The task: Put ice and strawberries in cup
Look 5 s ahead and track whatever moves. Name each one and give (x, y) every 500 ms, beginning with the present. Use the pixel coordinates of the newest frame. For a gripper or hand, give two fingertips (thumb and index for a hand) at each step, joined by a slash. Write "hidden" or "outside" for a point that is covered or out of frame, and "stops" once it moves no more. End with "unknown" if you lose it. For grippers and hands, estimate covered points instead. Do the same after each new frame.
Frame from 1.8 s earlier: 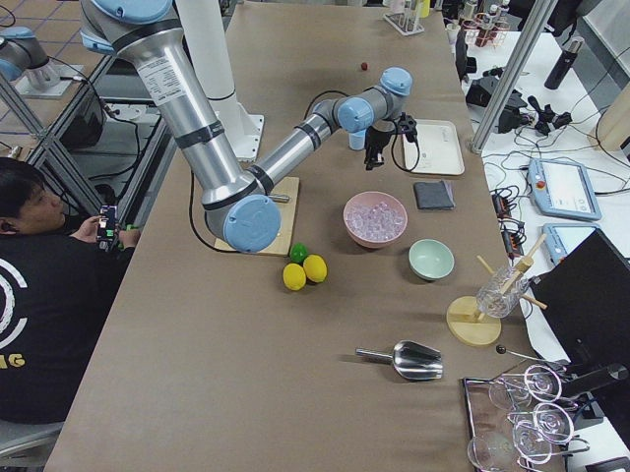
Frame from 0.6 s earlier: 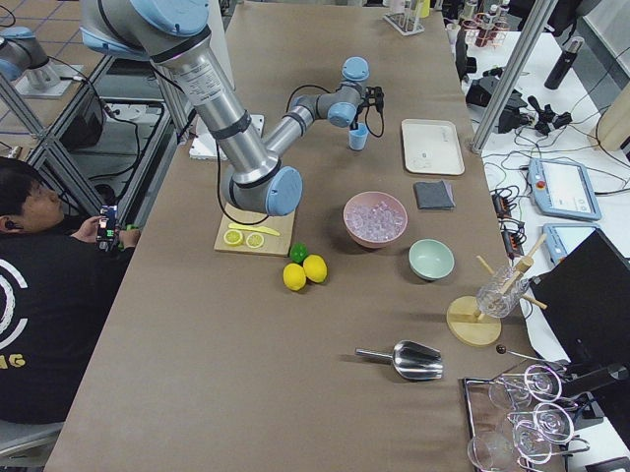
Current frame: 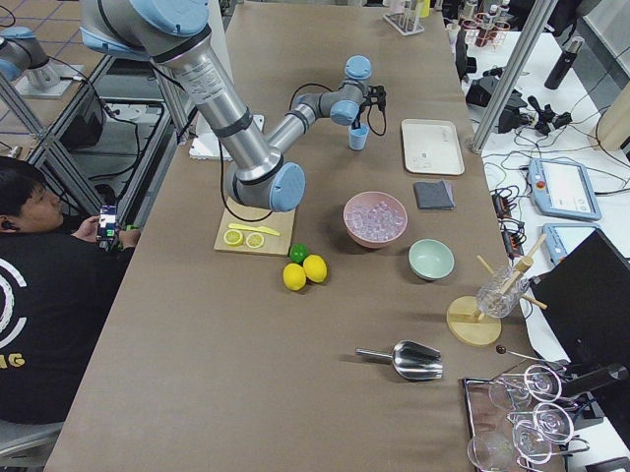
black smartphone: (107, 226) (107, 226) (107, 226) (107, 226) (105, 223) (101, 222) (88, 229) (67, 245) (58, 255) (57, 262) (56, 265)
hand on the left: (100, 220)/(104, 216) (100, 221)/(104, 216) (100, 221)/(104, 216) (100, 221)/(104, 216) (98, 219)/(101, 214) (92, 220)/(96, 215) (79, 231)/(80, 224) (57, 252)/(55, 243) (48, 263)/(45, 253) (48, 266)/(45, 256) (48, 269)/(44, 266)
hand on the right: (122, 232)/(134, 229) (122, 232)/(134, 229) (122, 232)/(134, 229) (122, 232)/(134, 229) (123, 233)/(134, 230) (120, 234)/(132, 231) (117, 242)/(129, 238) (114, 257)/(126, 252) (111, 264)/(124, 259) stops
robot's left gripper: outside outside outside outside (388, 0)/(385, 11) (373, 33)/(370, 41) (365, 48)/(362, 57) (364, 52)/(360, 62) (364, 59)/(360, 67) (363, 61)/(360, 67) (366, 58)/(364, 61)
robot's right gripper: (353, 124)/(354, 129) (358, 121)/(359, 130) (362, 114)/(365, 134) (373, 123)/(376, 144) (391, 159)/(397, 183) (396, 190)/(403, 215) stops

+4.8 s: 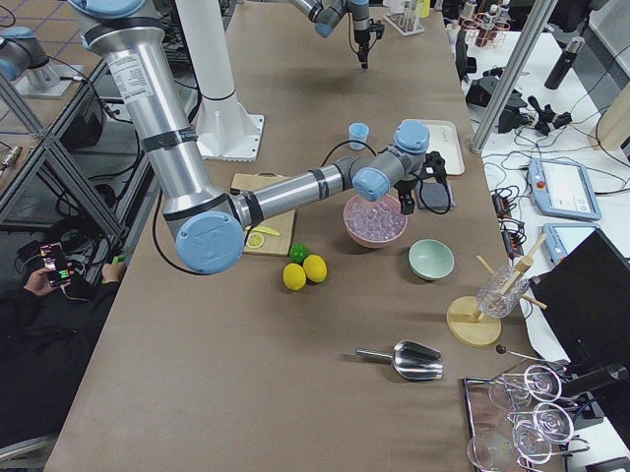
red strawberry: (364, 65) (376, 53) (380, 57) (370, 89) (363, 112) (360, 121) (357, 129) hidden hidden hidden hidden
black smartphone: (55, 265) (56, 266) (50, 266) (31, 260) (20, 257) hidden hidden hidden hidden hidden (30, 250)
hand on the left: (48, 269)/(43, 267) (47, 269)/(45, 263) (44, 269)/(44, 259) (38, 268)/(41, 254) (34, 267)/(39, 252) outside outside outside outside outside (41, 268)/(38, 260)
robot's left gripper: (363, 62)/(362, 65) (374, 48)/(373, 50) (378, 52)/(378, 54) (360, 93)/(361, 96) (364, 113)/(364, 116) (359, 121)/(359, 124) (355, 123)/(356, 126) (361, 107)/(361, 114) (389, 73)/(385, 83) (404, 34)/(398, 46) (390, 6)/(385, 19)
robot's right gripper: (396, 187)/(404, 211) (396, 186)/(404, 211) (396, 188)/(403, 213) (396, 189)/(403, 214) (396, 189)/(403, 214) (396, 190)/(403, 215) (395, 192)/(402, 217) (397, 192)/(404, 217) (402, 198)/(409, 224) (406, 245)/(415, 274) (401, 300)/(411, 335)

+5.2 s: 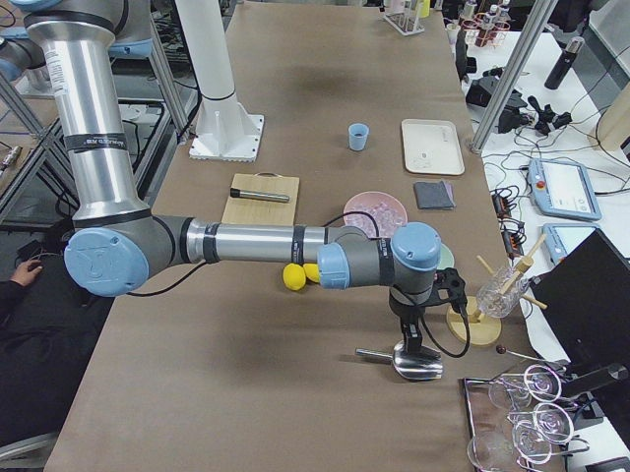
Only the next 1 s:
hand on the left: (41, 268)/(38, 260) (46, 297)/(50, 284) (50, 306)/(56, 292)
robot's left gripper: outside/(379, 6) outside outside
robot's right gripper: (401, 308)/(409, 344) (406, 283)/(413, 318) (400, 292)/(406, 327)

